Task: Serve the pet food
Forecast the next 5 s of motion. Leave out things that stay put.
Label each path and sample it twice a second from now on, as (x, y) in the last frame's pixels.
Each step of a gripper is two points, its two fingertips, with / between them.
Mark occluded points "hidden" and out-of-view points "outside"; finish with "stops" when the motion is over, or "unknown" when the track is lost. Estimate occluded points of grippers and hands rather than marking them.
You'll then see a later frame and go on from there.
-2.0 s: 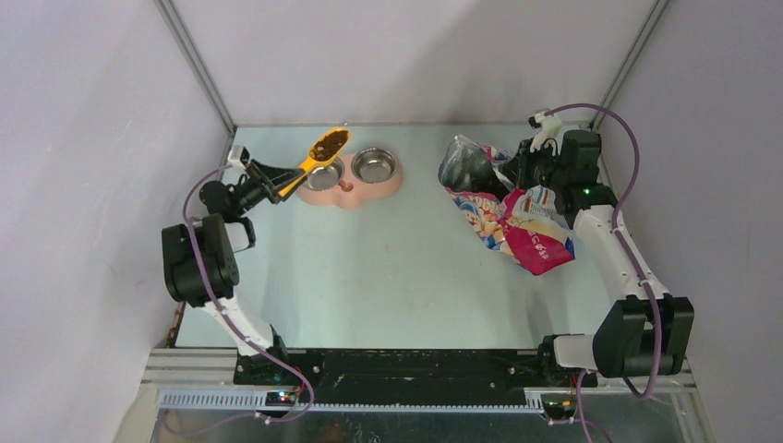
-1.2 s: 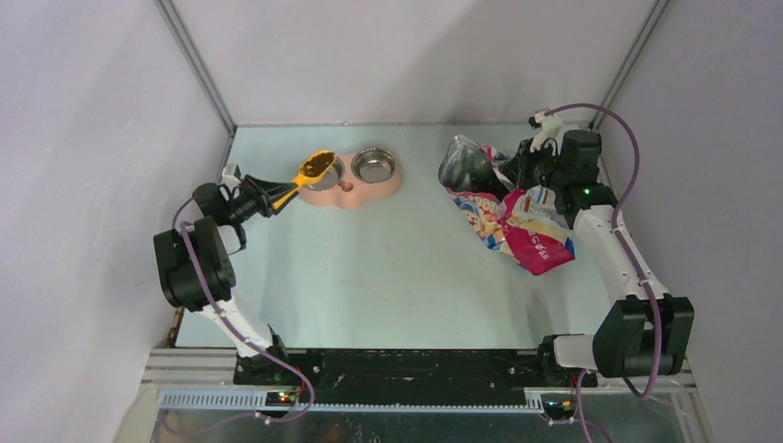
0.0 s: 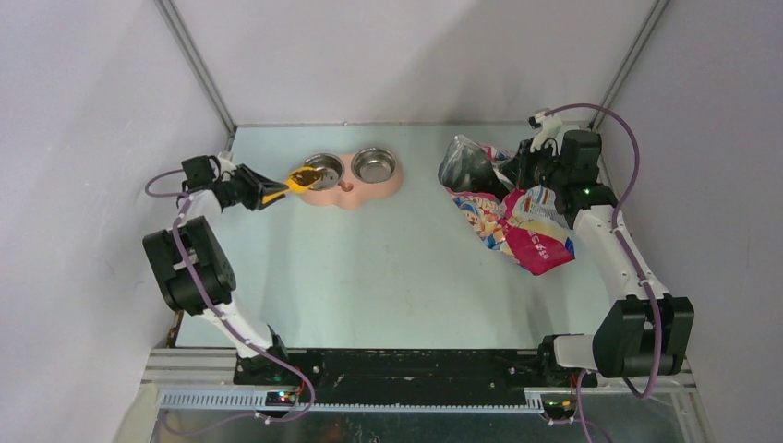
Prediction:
yellow plastic scoop: (296, 182) (297, 181) (298, 179) (298, 177) (299, 174) (311, 170) (333, 158) (371, 146) (415, 157) (433, 184) (438, 202)
robot's left gripper: (286, 192)/(287, 187) (287, 187)/(289, 182) (291, 182)/(295, 177) (291, 176)/(296, 172) (289, 173)/(294, 169) (293, 167)/(298, 164) (325, 173)/(328, 169) (345, 155)/(347, 152) (400, 163)/(403, 162) (413, 189)/(418, 188) (422, 209)/(427, 208)
robot's right gripper: (502, 168)/(502, 168) (502, 168)/(502, 168) (502, 168)/(502, 168) (503, 168)/(503, 168) (504, 167)/(504, 167) (504, 167)/(504, 167) (504, 167)/(504, 167) (503, 168)/(503, 168) (503, 168)/(503, 168) (486, 176)/(486, 176) (467, 189)/(467, 189)

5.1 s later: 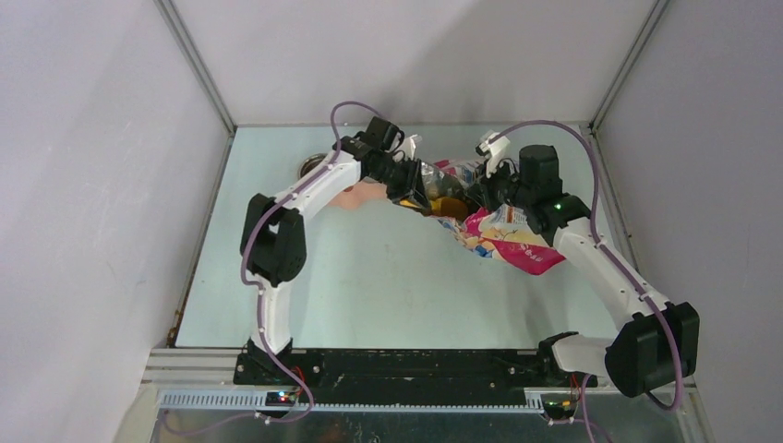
yellow plastic scoop: (439, 207) (453, 207) (468, 207) (478, 201) (474, 192) (461, 184) (462, 189) (463, 193) (465, 195) (465, 192) (462, 186)
pink pet food bag: (495, 219) (497, 220) (504, 223) (510, 222) (513, 219) stops
robot's left gripper: (425, 211)/(430, 210) (443, 213)/(447, 211) (463, 213)/(467, 210) (482, 205)/(484, 201) (461, 195)/(462, 190) (444, 194)/(445, 190) (442, 199)/(443, 195) (446, 201)/(447, 197) (450, 200)/(451, 195) (456, 200)/(457, 196) (447, 195)/(447, 190)
robot's right gripper: (465, 190)/(465, 190) (463, 190)/(463, 190) (470, 189)/(470, 189) (480, 186)/(480, 186) (490, 182)/(490, 182) (497, 180)/(497, 180) (499, 178)/(499, 178) (485, 183)/(485, 183) (478, 187)/(478, 187) (475, 189)/(475, 189) (488, 182)/(488, 182)

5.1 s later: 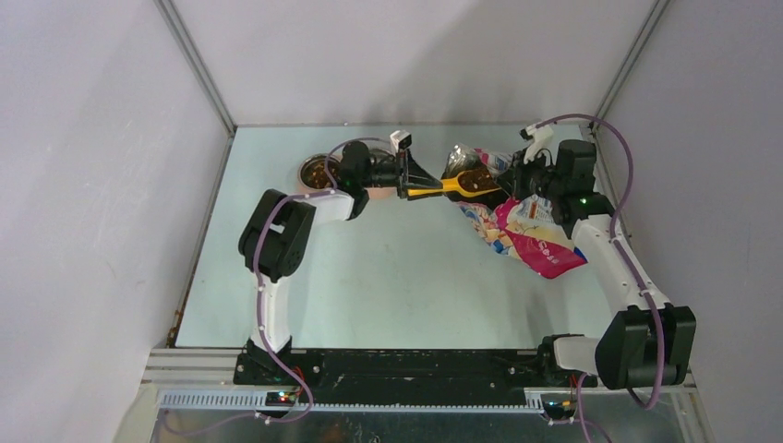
robot's left gripper: (443, 191)/(443, 186) (440, 195)/(441, 191) (441, 199)/(443, 196) (447, 195)/(449, 192) (443, 195)/(444, 191) (440, 195)/(440, 191) (436, 196)/(436, 192) (436, 198)/(436, 195) (434, 205)/(435, 202) (436, 191)/(436, 188) (430, 194)/(430, 190)
robot's right gripper: (495, 178)/(495, 178) (497, 177)/(497, 177) (477, 187)/(477, 187) (472, 189)/(472, 189) (481, 185)/(481, 185) (488, 182)/(488, 182) (502, 175)/(502, 175) (503, 174)/(503, 174) stops

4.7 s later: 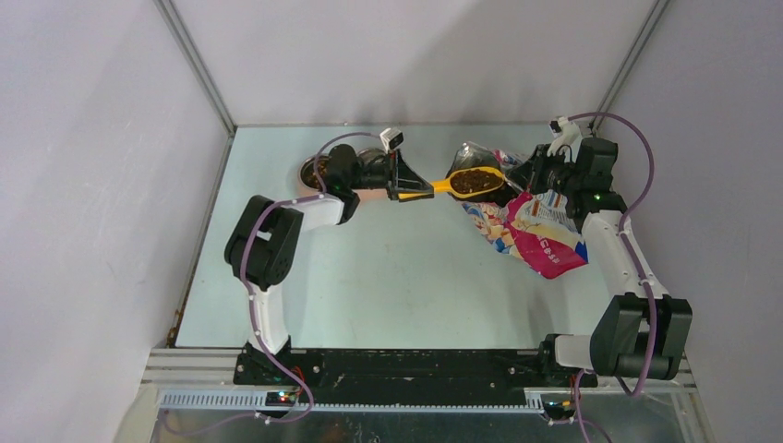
yellow plastic scoop: (462, 184) (448, 178) (427, 170) (403, 162) (380, 154) (367, 156) (358, 162) stops
robot's left gripper: (434, 193)/(434, 189) (422, 190)/(422, 186) (398, 180)/(398, 177) (376, 171)/(376, 167) (360, 166)/(360, 163) (342, 166)/(341, 163) (339, 176)/(339, 172) (338, 179)/(339, 175) (337, 177)/(338, 173) (339, 176)/(342, 172) (344, 174)/(348, 171)

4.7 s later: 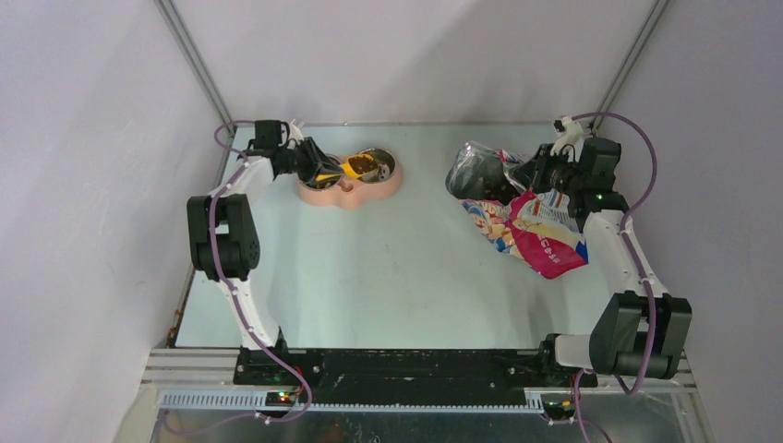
yellow plastic scoop: (354, 166) (355, 166) (354, 164) (350, 162) (346, 161) (341, 150) (351, 155) (328, 159) (293, 160) (273, 161) (270, 165)
robot's left gripper: (340, 175)/(343, 172) (345, 174)/(350, 170) (343, 168)/(347, 165) (341, 167)/(346, 165) (336, 165)/(342, 163) (331, 155)/(337, 154) (341, 157)/(346, 156) (316, 169)/(319, 166) (280, 174)/(282, 170) (261, 178)/(262, 173) (262, 182)/(263, 177)

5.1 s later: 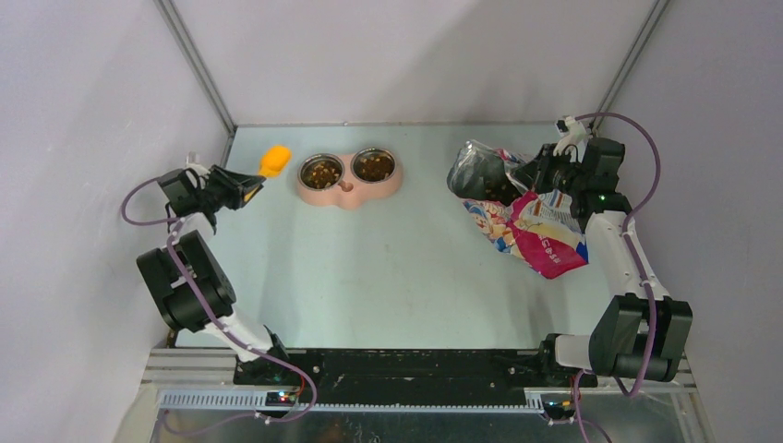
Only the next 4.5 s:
yellow plastic scoop: (270, 166) (274, 185) (276, 190) (276, 193) (289, 204) stops
pink pet food bag: (519, 210) (519, 210) (519, 210) (519, 210) (519, 210) (510, 214) (490, 219) (458, 223) (468, 221) (462, 225)
robot's left gripper: (262, 183)/(263, 178) (266, 196)/(267, 191) (268, 203)/(270, 198) (268, 213)/(273, 198) (269, 224)/(277, 203) (258, 206)/(269, 184) (288, 175)/(309, 169) (352, 145)/(365, 171) (403, 149)/(400, 188) (416, 147)/(404, 183)
robot's right gripper: (513, 172)/(513, 172) (514, 172)/(514, 172) (514, 172)/(514, 172) (514, 172)/(514, 172) (514, 172)/(514, 172) (493, 178)/(493, 178) (466, 189)/(466, 189) (468, 178)/(468, 178) (485, 171)/(485, 171) (472, 182)/(472, 182)

